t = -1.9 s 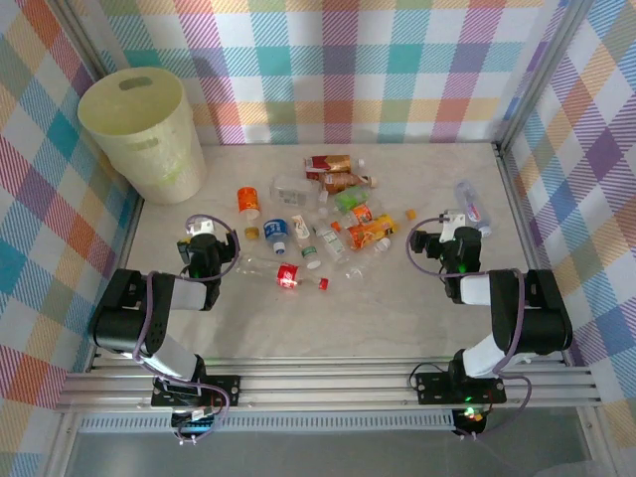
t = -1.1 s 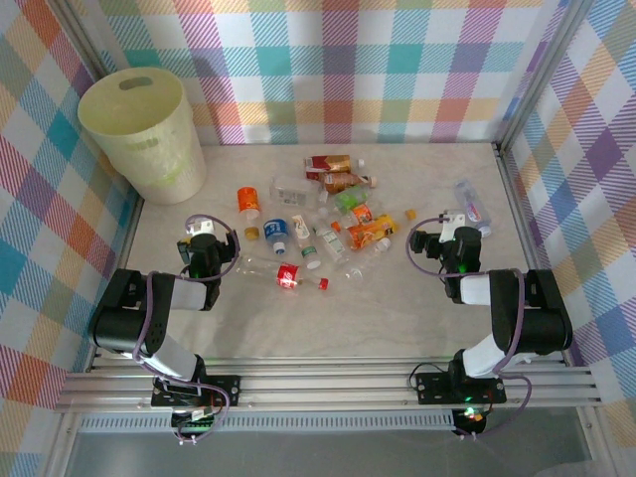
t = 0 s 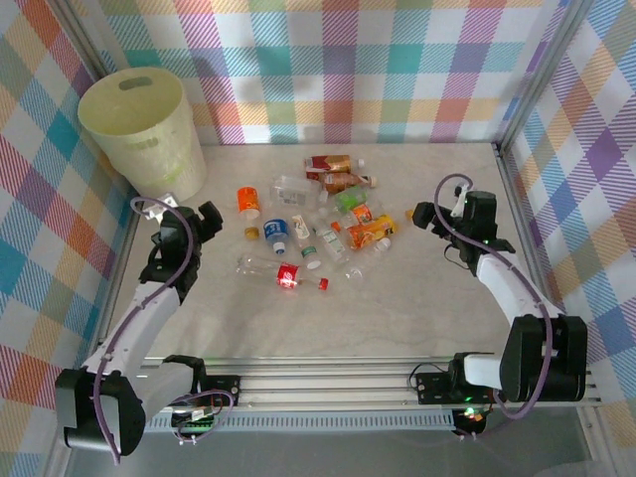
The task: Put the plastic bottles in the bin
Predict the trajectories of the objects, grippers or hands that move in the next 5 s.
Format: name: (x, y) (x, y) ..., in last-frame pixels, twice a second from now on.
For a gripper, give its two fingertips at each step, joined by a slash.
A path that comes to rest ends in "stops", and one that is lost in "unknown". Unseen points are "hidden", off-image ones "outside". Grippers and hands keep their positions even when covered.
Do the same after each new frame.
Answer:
clear bottle with blue-purple label: (473, 209) (473, 209) (473, 208) (471, 208) (470, 207) (475, 209) (463, 207) (405, 221) (366, 221) (347, 220) (327, 215)
robot's left gripper: (173, 228)/(205, 208) (194, 255)/(224, 234) (196, 255)/(225, 235) (199, 256)/(227, 235) (200, 257)/(228, 237) (206, 251)/(233, 231) (229, 237)/(252, 219) (273, 224)/(290, 214) (318, 199)/(329, 196) (340, 199)/(353, 198) (341, 197)/(349, 195)
robot's right gripper: (421, 210)/(450, 221) (446, 208)/(478, 219) (455, 210)/(488, 211) (457, 207)/(490, 205) (458, 218)/(487, 213) (465, 222)/(481, 220) (459, 206)/(473, 209) (388, 222)/(397, 226) (352, 227)/(358, 225) (335, 229)/(339, 226) (331, 231)/(338, 224)

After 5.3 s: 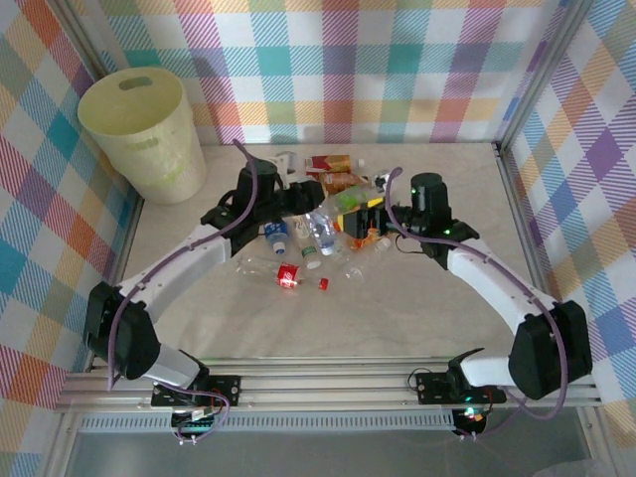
clear bottle with blue-purple label: (315, 212) (247, 157) (179, 102) (145, 87) (126, 84) (129, 93) hidden hidden hidden hidden hidden
robot's left gripper: (309, 191)/(321, 189) (246, 163)/(261, 159) (169, 90)/(189, 84) (109, 55)/(128, 47) (104, 62)/(121, 54) (116, 89)/(133, 79) (134, 96)/(160, 81) (129, 84)/(160, 64) (172, 112)/(205, 94) (204, 175)/(237, 158) (217, 216)/(247, 197)
robot's right gripper: (341, 217)/(361, 207) (395, 183)/(422, 176) (428, 160)/(452, 160) (433, 164)/(456, 170) (459, 176)/(492, 179) (502, 193)/(544, 200) (519, 190)/(565, 201) (482, 169)/(521, 179) (409, 180)/(439, 186) (364, 210)/(392, 221) (365, 245)/(393, 263)

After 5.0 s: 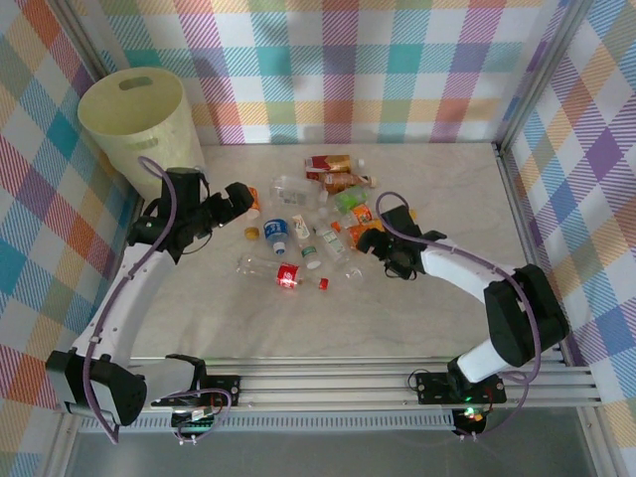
clear bottle with white cap: (366, 259) (372, 263) (377, 265) (378, 256) (364, 233) (343, 224) (331, 221) (307, 209) (258, 179) (208, 135) (167, 108)
robot's left gripper: (217, 216)/(247, 197) (219, 219)/(248, 200) (233, 220)/(259, 201) (263, 214)/(286, 200) (304, 211)/(323, 205) (334, 219)/(351, 218) (340, 216)/(349, 216) (307, 205)/(323, 203) (248, 172)/(270, 171) (178, 115)/(202, 111) (132, 75)/(155, 69)
robot's right gripper: (365, 246)/(393, 264) (361, 257)/(383, 278) (363, 265)/(379, 279) (364, 263)/(380, 268) (353, 249)/(368, 249) (332, 238)/(342, 233) (322, 235)/(332, 227) (328, 227)/(352, 218) (346, 226)/(376, 221) (351, 227)/(383, 222) (354, 226)/(386, 223)

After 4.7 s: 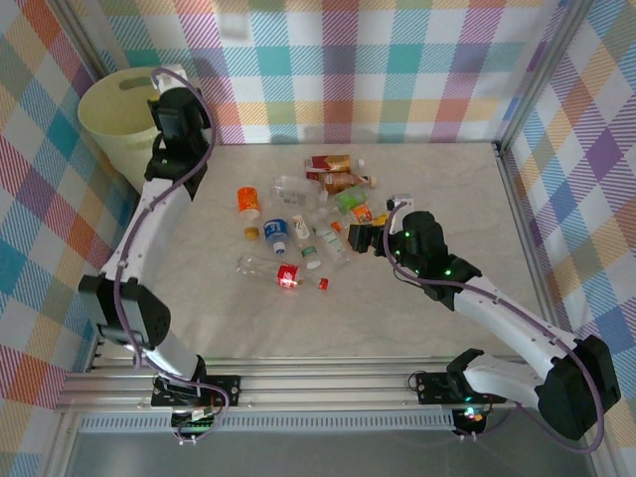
clear bottle with white cap: (191, 117) (151, 101) hidden hidden hidden hidden hidden hidden hidden hidden hidden
bin with pale yellow liner: (144, 134) (144, 134) (144, 134) (149, 137) (163, 144) (174, 149) stops
robot's left gripper: (160, 98)/(183, 93) (122, 76)/(144, 71) (104, 100)/(124, 94) (154, 114)/(172, 107) (187, 115)/(203, 107) (184, 112)/(208, 98) (166, 92)/(198, 72) (185, 114)/(212, 95) (193, 149)/(217, 134) (194, 172)/(221, 158) (199, 177)/(225, 164)
robot's right gripper: (352, 226)/(384, 222) (355, 225)/(388, 223) (355, 225)/(388, 225) (353, 230)/(385, 230) (352, 231)/(384, 231) (352, 231)/(385, 231) (368, 226)/(401, 233) (388, 230)/(417, 247) (394, 217)/(416, 242) (386, 207)/(402, 233) (389, 214)/(399, 235)

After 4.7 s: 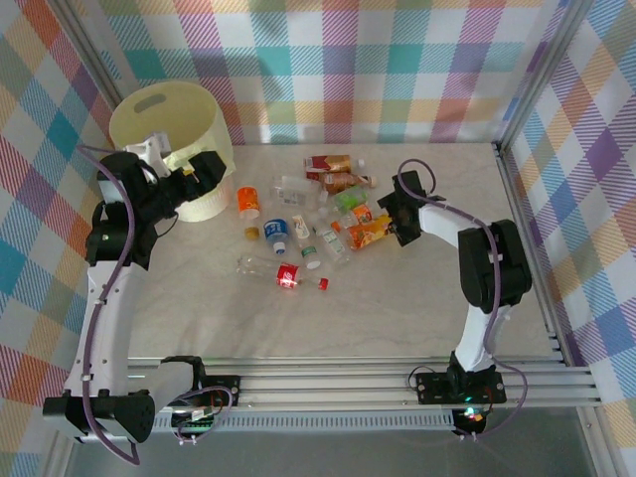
bottle with yellow-orange label: (379, 229) (381, 228) (384, 228) (371, 228) (355, 217) (344, 204) (335, 198) (310, 193) (273, 187) (206, 126) (136, 90)
robot's left gripper: (194, 172)/(221, 158) (206, 180)/(231, 167) (244, 188)/(268, 180) (289, 203)/(313, 199) (328, 209)/(346, 207) (354, 213)/(361, 212) (351, 210)/(358, 210) (319, 199)/(333, 199) (270, 188)/(289, 189) (191, 131)/(214, 130) (122, 93)/(144, 86)
robot's right gripper: (386, 207)/(400, 233) (392, 218)/(400, 234) (395, 211)/(406, 224) (369, 204)/(382, 211) (351, 193)/(362, 197) (340, 177)/(347, 182) (336, 177)/(349, 187) (343, 187)/(363, 195) (345, 199)/(369, 202) stops

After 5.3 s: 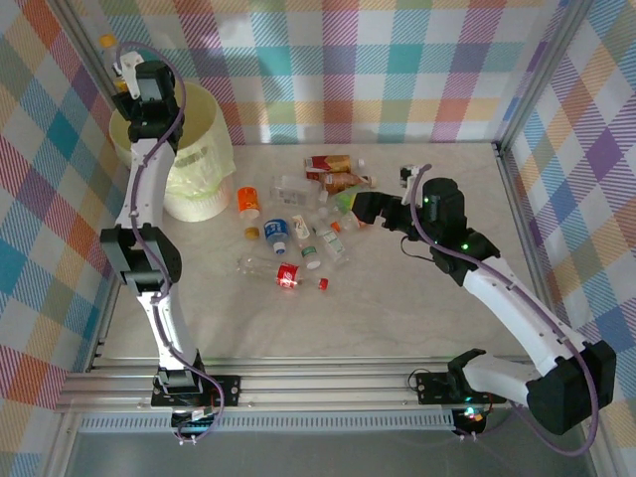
bottle with yellow-orange label: (131, 91) (136, 115) (142, 124) hidden hidden (165, 167) stops
clear cola bottle with red label: (279, 273) (279, 273) (279, 273) (279, 273) (279, 273) (279, 273) (279, 273) (279, 274) (279, 277) (277, 276) (274, 261)
robot's left gripper: (119, 97)/(140, 87) (118, 123)/(139, 109) (117, 129)/(140, 110) (131, 120)/(159, 91) (184, 138)/(216, 114) (227, 220)/(254, 195) (241, 278)/(258, 248) (252, 284)/(262, 257) (251, 284)/(257, 264) (252, 273)/(260, 256) (243, 240)/(255, 227)
robot's right gripper: (354, 199)/(380, 203) (360, 200)/(387, 205) (363, 205)/(391, 210) (364, 210)/(393, 216) (362, 212)/(391, 218) (356, 214)/(385, 221) (357, 216)/(385, 223) (358, 218)/(386, 225) (358, 220)/(387, 227) (342, 224)/(366, 225) (336, 228)/(361, 226)

